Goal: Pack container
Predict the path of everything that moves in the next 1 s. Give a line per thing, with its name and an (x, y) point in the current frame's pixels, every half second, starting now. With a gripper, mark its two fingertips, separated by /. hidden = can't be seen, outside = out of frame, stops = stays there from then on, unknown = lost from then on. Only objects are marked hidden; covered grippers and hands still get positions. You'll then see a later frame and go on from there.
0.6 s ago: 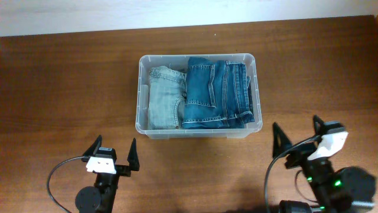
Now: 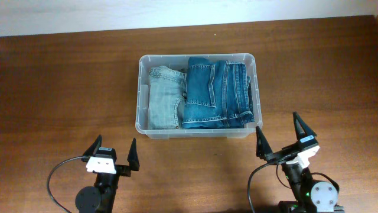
robot's right gripper: (255, 125)/(288, 114) (252, 127)/(284, 119) (251, 132)/(280, 125)

